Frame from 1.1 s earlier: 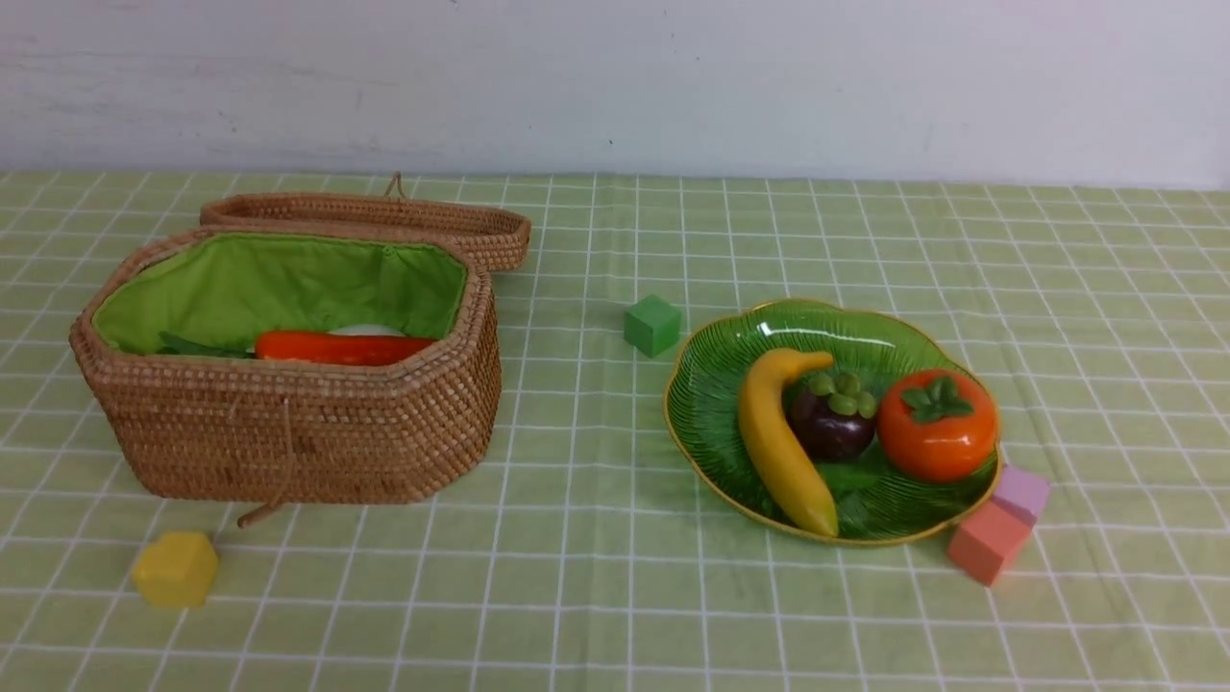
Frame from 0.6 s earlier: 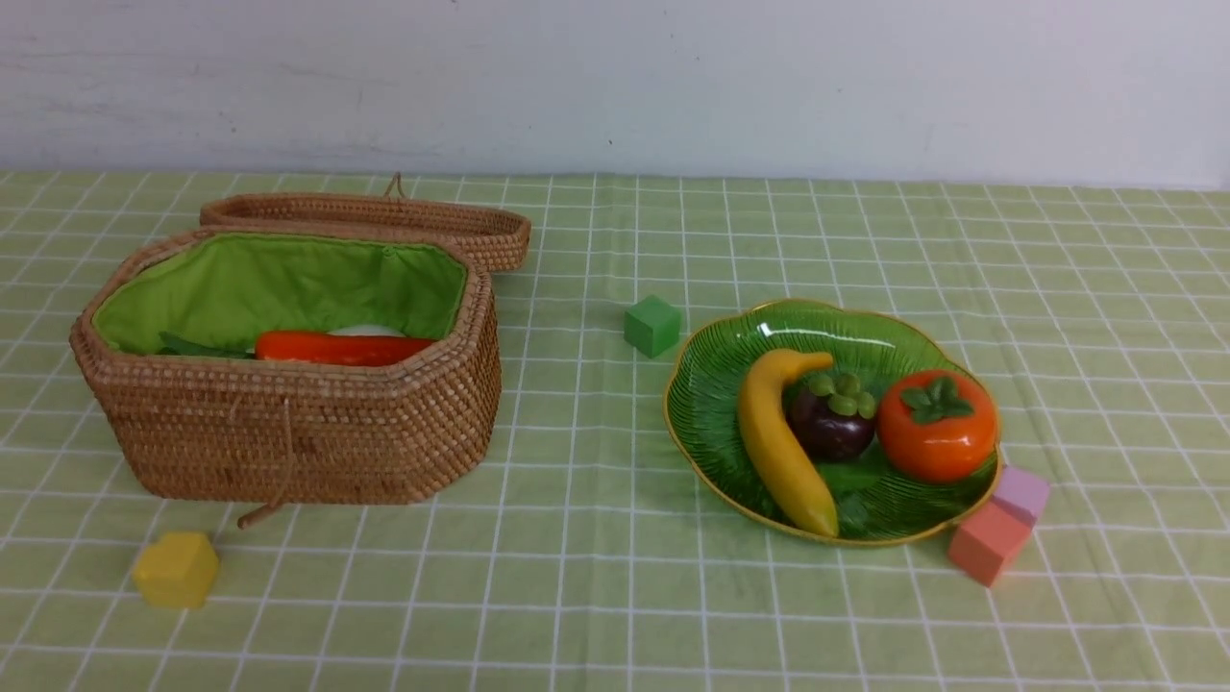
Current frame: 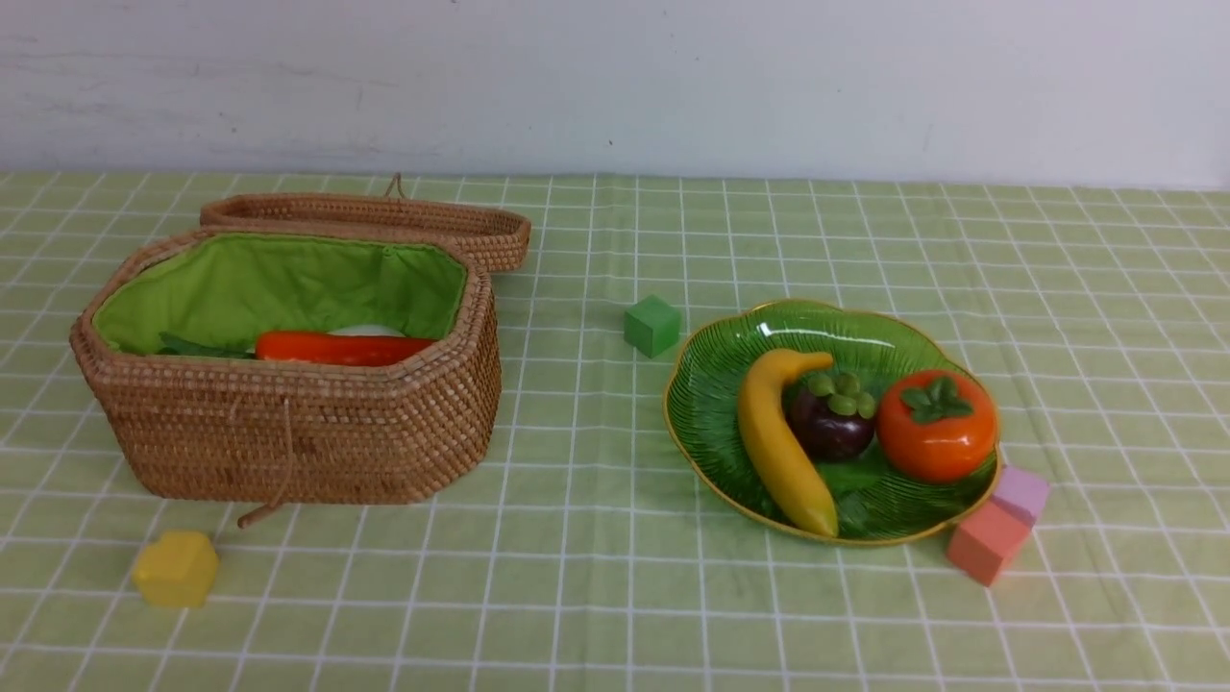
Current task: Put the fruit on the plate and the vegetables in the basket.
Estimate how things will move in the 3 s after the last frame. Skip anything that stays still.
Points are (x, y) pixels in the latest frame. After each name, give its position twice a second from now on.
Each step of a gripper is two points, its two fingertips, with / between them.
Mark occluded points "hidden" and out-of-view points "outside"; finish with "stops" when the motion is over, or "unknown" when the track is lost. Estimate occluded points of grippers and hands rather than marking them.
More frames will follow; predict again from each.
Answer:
robot's left gripper: outside outside outside (44, 646)/(44, 646) outside stops

